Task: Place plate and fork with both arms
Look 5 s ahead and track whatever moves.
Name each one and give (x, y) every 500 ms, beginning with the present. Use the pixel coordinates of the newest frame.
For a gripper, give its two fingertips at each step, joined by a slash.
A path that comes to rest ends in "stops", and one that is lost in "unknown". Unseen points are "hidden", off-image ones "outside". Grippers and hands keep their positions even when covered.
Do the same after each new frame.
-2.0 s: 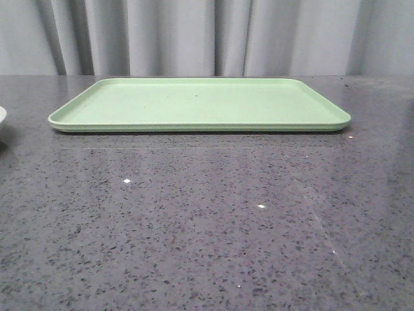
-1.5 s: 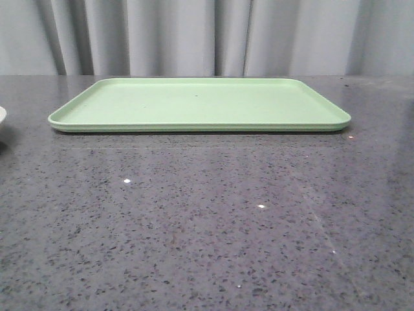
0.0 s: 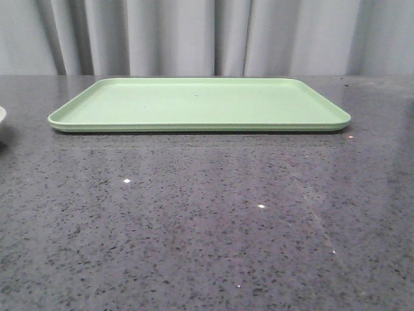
pale pink plate: (3, 117) (3, 117) (3, 117) (3, 117) (3, 117) (3, 117) (3, 117) (5, 118) (8, 119) (11, 121) (14, 124)

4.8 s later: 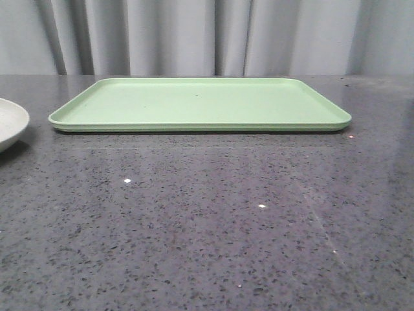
pale pink plate: (12, 123) (15, 86) (26, 46) (55, 22) (128, 29) (184, 60) (189, 87) (186, 92) (183, 96) stops
yellow fork: hidden hidden hidden (55, 15) (160, 19) (206, 58) (208, 86) (205, 90) (202, 94) stops
light blue spoon: hidden hidden hidden (37, 12) (137, 20) (185, 56) (187, 84) (184, 88) (182, 92) stops
left gripper: outside outside outside outside (66, 32)/(59, 37) (126, 62)/(119, 68) (133, 87)/(126, 92) (130, 91)/(123, 96) (128, 96)/(121, 102) (131, 93)/(115, 101) (137, 82)/(102, 96)

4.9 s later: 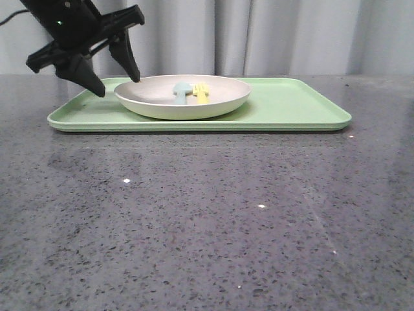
right gripper: outside outside outside outside outside outside outside (186, 55)/(235, 51) (185, 68)/(234, 64) (189, 90)/(236, 85) (193, 100)/(233, 94)

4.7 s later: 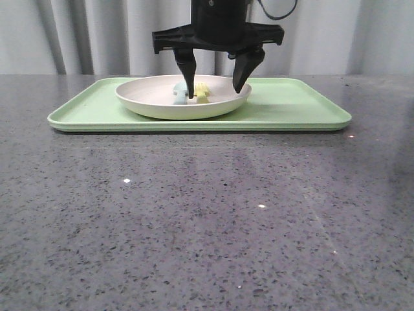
yellow fork: (201, 95) (202, 95) (204, 95) (205, 96) (214, 83) (239, 65) (260, 64) (277, 68) (285, 83) (285, 97) (284, 105)
right gripper: (191, 98)/(237, 93) (194, 100)/(230, 96) (197, 102)/(223, 99) (200, 104)/(215, 102) (207, 90)/(223, 87) (231, 71)/(247, 67) (251, 71)/(268, 66) (270, 75)/(286, 69) (277, 90)/(294, 85) (277, 104)/(294, 100) (277, 111)/(293, 107)

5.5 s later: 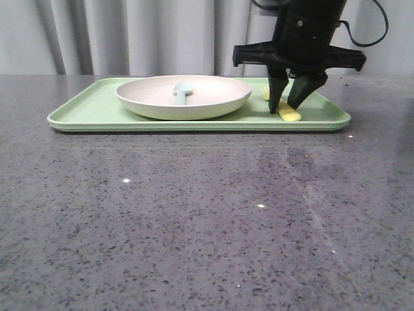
right gripper: (272, 113)/(292, 109) (271, 97)/(301, 97) outside outside outside outside outside outside outside outside outside

